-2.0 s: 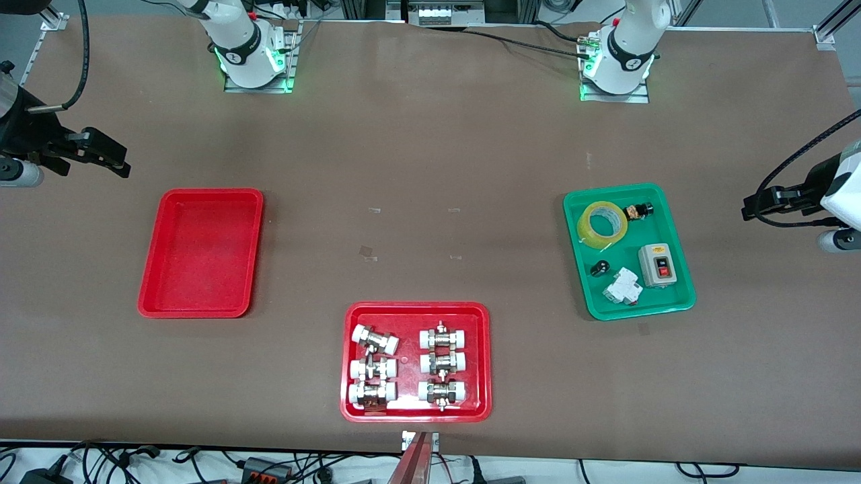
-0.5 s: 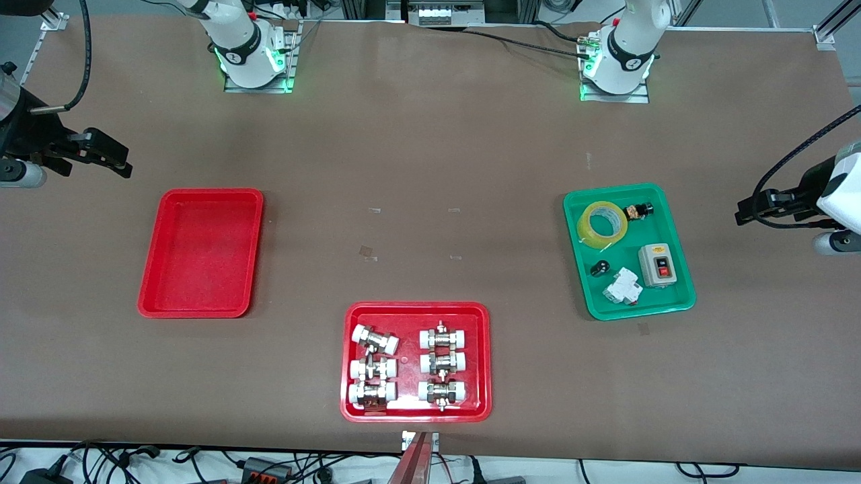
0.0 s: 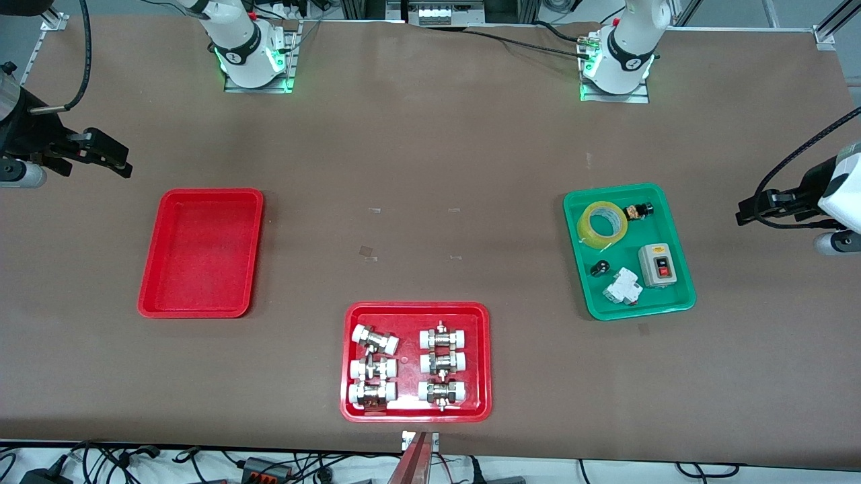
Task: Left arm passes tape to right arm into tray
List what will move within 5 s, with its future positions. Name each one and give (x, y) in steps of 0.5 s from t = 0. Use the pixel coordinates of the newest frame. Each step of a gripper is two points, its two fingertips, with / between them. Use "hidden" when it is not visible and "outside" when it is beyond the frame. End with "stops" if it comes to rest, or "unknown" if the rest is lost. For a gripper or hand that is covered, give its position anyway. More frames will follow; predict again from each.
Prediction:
yellow tape roll: (601, 225) (601, 225) (601, 225) (601, 225) (601, 225) (601, 225) (601, 225) (601, 225) (600, 222) (599, 209) (569, 203)
robot's left gripper: (739, 220)/(792, 216) (738, 220)/(791, 216) (725, 227)/(774, 224) (634, 269)/(673, 269) (613, 236)/(648, 234) (606, 223)/(640, 220) (602, 222)/(633, 219) (607, 223)/(626, 220) (620, 224)/(627, 223) (641, 212)/(651, 211) (583, 197)/(593, 196)
robot's right gripper: (71, 171)/(127, 173) (71, 171)/(127, 173) (71, 171)/(126, 173) (71, 171)/(126, 173) (71, 171)/(127, 173) (72, 171)/(127, 173) (72, 171)/(127, 173) (72, 171)/(127, 173) (72, 171)/(127, 173) (76, 169)/(130, 171) (154, 180)/(188, 172)

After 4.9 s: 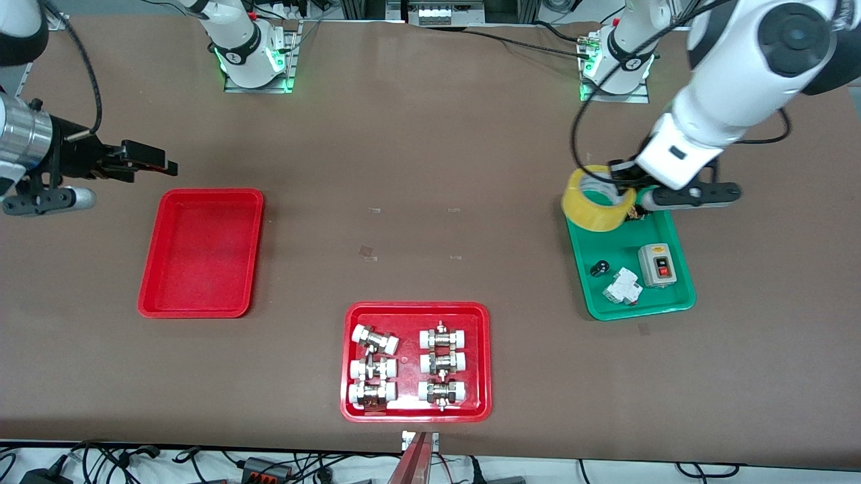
yellow tape roll: (599, 199) (490, 214) (418, 240) (397, 243) (378, 246) (359, 249) (357, 250) (346, 255) (267, 240) (226, 232) (200, 234)
robot's left gripper: (615, 192)/(625, 191) (505, 208)/(515, 207) (435, 232)/(443, 230) (395, 233)/(402, 230) (372, 235)/(378, 231) (370, 236)/(376, 232) (369, 239)/(377, 233) (393, 259)/(419, 236) (506, 271)/(533, 239) (641, 231)/(689, 221) (672, 218)/(726, 216)
robot's right gripper: (136, 177)/(175, 171) (206, 195)/(227, 184) (244, 226)/(254, 209) (285, 246)/(294, 229) (325, 253)/(337, 235) (336, 253)/(347, 238) (338, 253)/(346, 242) (329, 257)/(337, 246) (251, 244)/(258, 234) (201, 231)/(206, 220) (174, 245)/(186, 222)

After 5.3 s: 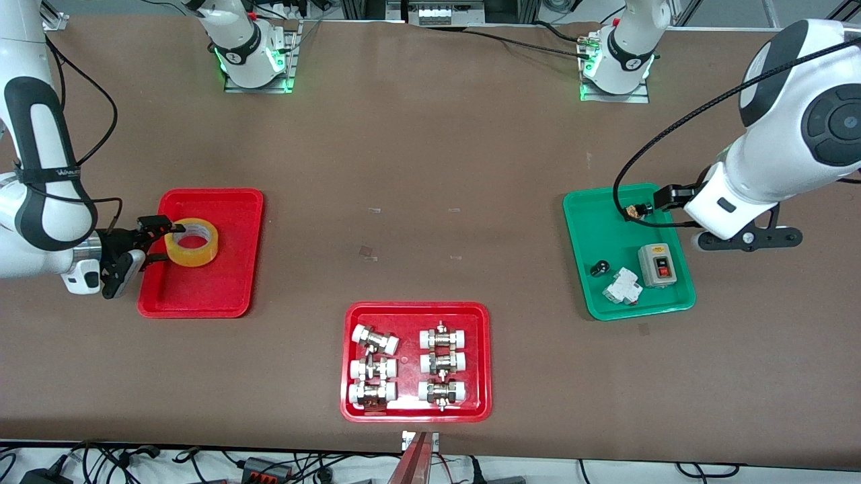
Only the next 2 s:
robot's left gripper: (666, 206)/(720, 202) (696, 208)/(751, 201) (708, 200)/(763, 201) stops
robot's right gripper: (165, 255)/(181, 229) (156, 272)/(178, 241) (127, 237)/(167, 213) (94, 165)/(148, 158) (71, 153)/(129, 147)

